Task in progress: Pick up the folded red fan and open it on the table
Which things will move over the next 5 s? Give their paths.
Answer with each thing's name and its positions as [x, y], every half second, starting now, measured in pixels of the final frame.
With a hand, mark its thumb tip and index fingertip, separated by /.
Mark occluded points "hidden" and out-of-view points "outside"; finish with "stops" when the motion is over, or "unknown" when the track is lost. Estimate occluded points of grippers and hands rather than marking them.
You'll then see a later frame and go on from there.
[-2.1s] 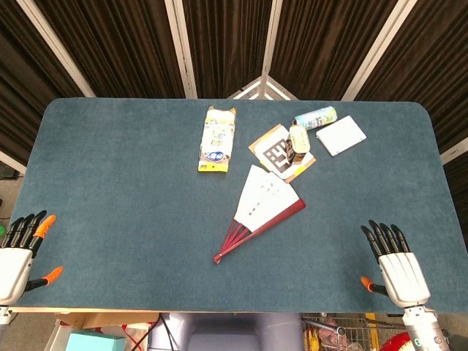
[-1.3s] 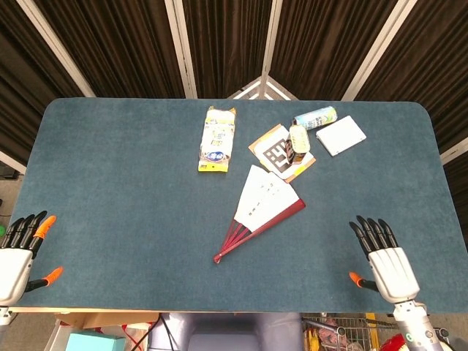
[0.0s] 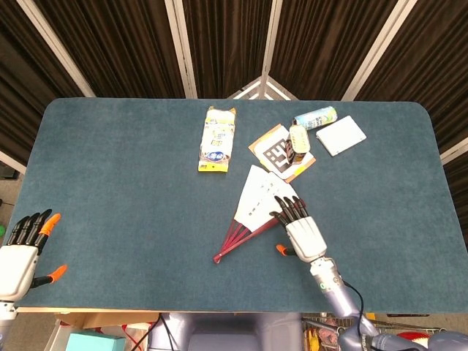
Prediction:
red and white folding fan: [262, 206] [262, 206] [262, 206] [262, 206] [261, 206] [260, 205] [261, 202] [264, 191] [258, 182] [250, 172] [246, 166]
left robot hand: [66, 266]/[59, 214] [66, 265]/[58, 213] [67, 264]/[59, 213] [66, 263]/[58, 212] [66, 263]/[58, 212] [66, 263]/[58, 212] [66, 263]/[58, 212] [71, 261]/[65, 210] [96, 230]/[92, 178] [126, 201]/[124, 158] [153, 185]/[154, 155]
right robot hand: [277, 246]/[271, 214] [261, 246]/[257, 221] [254, 241]/[252, 219] [249, 241]/[247, 223] [244, 239]/[244, 228] [243, 237]/[243, 229] [247, 229]/[247, 222] [255, 207]/[256, 200] [253, 183]/[255, 177] [247, 167]/[249, 161] [245, 160]/[247, 155]

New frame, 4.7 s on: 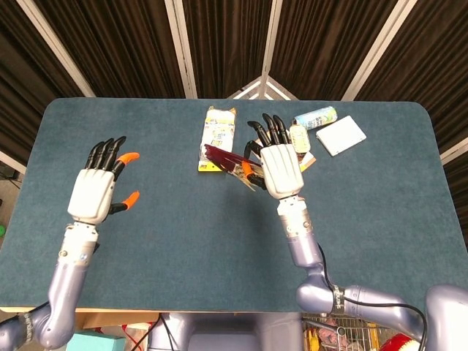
red and white folding fan: [246, 167] [246, 164] [237, 166] [224, 171] [219, 172] [217, 173] [215, 174] [213, 175] [217, 175] [226, 178] [238, 170]
left robot hand: [137, 192]/[137, 155] [164, 180]/[165, 155] [184, 175]/[185, 156] [197, 177]/[199, 156] [204, 185]/[205, 163] [205, 186]/[207, 167] [208, 187]/[210, 171] [211, 187]/[212, 174] [204, 184]/[204, 175] [180, 174]/[183, 169] [156, 165]/[161, 161]
right robot hand: [244, 162]/[246, 156] [245, 159]/[247, 153] [235, 160]/[238, 154] [224, 164]/[227, 157] [221, 165]/[224, 159] [220, 166]/[223, 160] [217, 168]/[220, 162] [215, 169]/[218, 163] [222, 168]/[225, 161] [246, 167]/[249, 159] [273, 166]/[276, 160]

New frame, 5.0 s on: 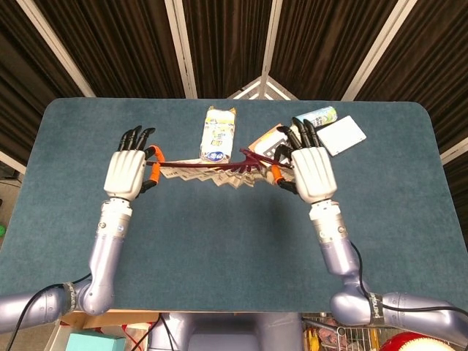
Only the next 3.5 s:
red and white folding fan: [238, 170] [263, 171] [277, 174] [286, 180] [283, 192] [282, 209] stops
left robot hand: [156, 165]/[161, 161] [148, 161]/[152, 159] [152, 166]/[156, 164] [153, 169]/[158, 167] [150, 168]/[154, 165] [146, 168]/[150, 166] [139, 175]/[143, 165] [108, 228]/[102, 174]
right robot hand: [273, 166]/[276, 160] [301, 167]/[303, 162] [306, 173]/[308, 167] [312, 184]/[312, 173] [318, 209]/[309, 180] [322, 234]/[302, 188] [334, 241]/[313, 194] [358, 255]/[363, 203]

